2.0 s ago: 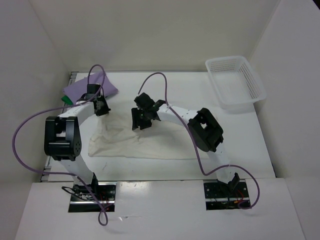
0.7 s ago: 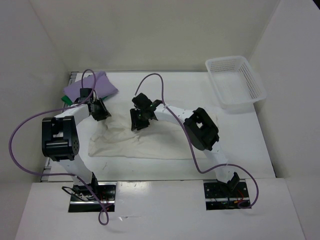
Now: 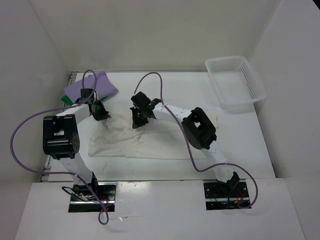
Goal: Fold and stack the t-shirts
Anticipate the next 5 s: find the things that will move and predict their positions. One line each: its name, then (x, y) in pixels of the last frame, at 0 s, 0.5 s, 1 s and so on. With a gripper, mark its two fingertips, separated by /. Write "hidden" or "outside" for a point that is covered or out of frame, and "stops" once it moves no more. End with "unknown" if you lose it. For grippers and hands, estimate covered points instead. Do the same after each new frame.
robot's left gripper: (109, 116)/(109, 116) (109, 113)/(109, 113) (105, 115)/(111, 111) (111, 136)/(111, 136) (113, 149)/(116, 146) (113, 150)/(116, 147) (114, 146)/(114, 146) (112, 144)/(112, 144) (104, 141)/(108, 137) (109, 109)/(114, 106) (108, 106)/(111, 106)
robot's right gripper: (133, 128)/(133, 128) (141, 132)/(141, 132) (144, 144)/(146, 144) (150, 135)/(150, 135) (151, 132)/(151, 132) (152, 132)/(152, 132) (150, 131)/(152, 131) (147, 136)/(151, 135) (146, 138)/(151, 138) (148, 139)/(148, 139) (149, 128)/(151, 128)

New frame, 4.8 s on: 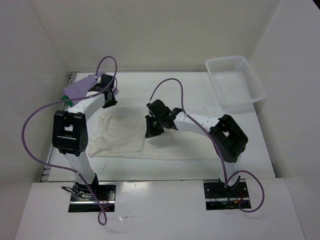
robot's left gripper: (108, 106)/(111, 105) (113, 108)/(115, 108) (110, 113)/(113, 113) (106, 108)/(110, 108) (107, 111)/(110, 111) (107, 112)/(107, 112) (99, 114)/(99, 114) (93, 116)/(96, 114) (108, 107)/(113, 106) (104, 112)/(107, 111) (105, 111)/(105, 111)
robot's right gripper: (147, 136)/(147, 136) (155, 122)/(158, 122) (158, 120)/(161, 121) (157, 121)/(161, 122) (157, 122)/(161, 122) (160, 122)/(163, 123) (164, 121)/(166, 122) (166, 121)/(168, 121) stops

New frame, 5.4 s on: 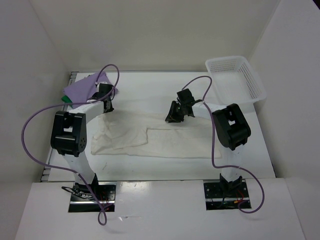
cream t-shirt: (157, 136) (157, 136) (157, 136) (158, 135) (159, 134) (159, 134) (159, 134) (159, 134) (159, 134) (162, 134) (164, 134)
robot's left gripper: (103, 110)/(107, 109) (106, 112)/(108, 111) (106, 113)/(106, 113) (95, 112)/(96, 111) (98, 109)/(101, 107) (107, 105)/(112, 104) (106, 107)/(107, 107) (105, 111)/(109, 110) (100, 111)/(104, 110) (101, 98)/(106, 96) (132, 128)/(134, 126)
robot's right gripper: (167, 120)/(169, 121) (166, 120)/(169, 121) (167, 120)/(169, 121) (168, 120)/(171, 121) (170, 119)/(172, 120) (169, 119)/(172, 120) (170, 119)/(172, 120) (170, 119)/(172, 120) (170, 119)/(172, 120) (172, 119)/(177, 121) (186, 118)/(186, 119)

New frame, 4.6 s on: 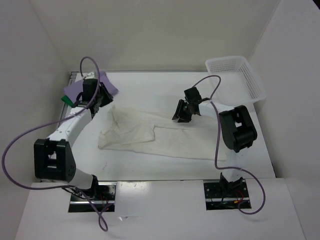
cream t-shirt: (163, 134) (164, 134) (164, 135) (163, 138) (162, 140) (162, 140) (163, 140) (189, 125) (185, 125) (181, 125) (174, 124)
robot's left gripper: (108, 99)/(112, 97) (132, 130)/(134, 128) (119, 142)/(122, 139) (112, 127)/(114, 125) (117, 121)/(117, 120) (117, 122)/(118, 122) (117, 118)/(118, 117) (140, 135)/(144, 133) (169, 159)/(178, 157) (181, 161)/(181, 161) (136, 150)/(144, 145)
robot's right gripper: (173, 119)/(178, 121) (188, 119)/(189, 119) (192, 127)/(192, 127) (185, 126)/(189, 129) (150, 104)/(152, 104) (134, 107)/(142, 106) (130, 116)/(130, 116) (185, 85)/(187, 88) (173, 71)/(182, 79) (177, 74)/(187, 82) (186, 114)/(196, 121)

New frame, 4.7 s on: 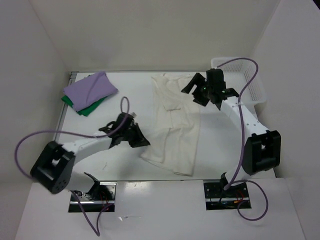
cream t-shirt: (175, 125) (172, 124) (170, 124) (168, 124) (168, 124) (160, 121) (151, 117) stops
folded purple t-shirt: (90, 91) (90, 91) (90, 91) (90, 91) (90, 91) (90, 91) (89, 96) stops
robot's left gripper: (150, 144)/(150, 144) (131, 162)/(140, 157) (133, 142)/(139, 139) (133, 107)/(144, 103) (150, 87)/(156, 85) (149, 83)/(149, 83) (117, 89)/(124, 83) (128, 129)/(136, 125) (123, 161)/(129, 155) (127, 163)/(130, 159) (128, 160)/(128, 160)
robot's right gripper: (182, 91)/(193, 99) (186, 142)/(187, 143) (177, 159)/(180, 161) (179, 145)/(182, 146) (177, 145)/(180, 147) (177, 139)/(181, 141) (176, 142)/(185, 146) (177, 152)/(186, 157) (176, 151)/(182, 155) (176, 155)/(179, 157) (179, 157)/(179, 157)

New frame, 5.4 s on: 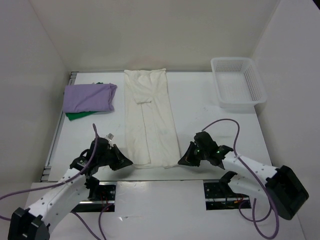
cream t-shirt: (150, 120) (150, 113) (150, 108) (150, 106) (150, 104) (150, 104) (150, 104) (150, 106) (152, 113) (155, 112) (155, 103)
robot's left gripper: (132, 162)/(132, 162) (131, 146)/(131, 146) (127, 132)/(127, 132) (127, 111)/(127, 111) (120, 106)/(128, 99) (132, 132)/(138, 128) (127, 138)/(133, 134) (131, 137)/(131, 137) (128, 142)/(128, 142) (129, 111)/(129, 111) (132, 91)/(132, 91)
robot's right gripper: (179, 163)/(179, 163) (182, 155)/(182, 155) (178, 121)/(178, 121) (173, 101)/(173, 101) (168, 98)/(174, 100) (174, 112)/(176, 113) (173, 127)/(180, 130) (175, 129)/(175, 129) (179, 143)/(179, 143) (179, 109)/(179, 109) (175, 85)/(175, 85)

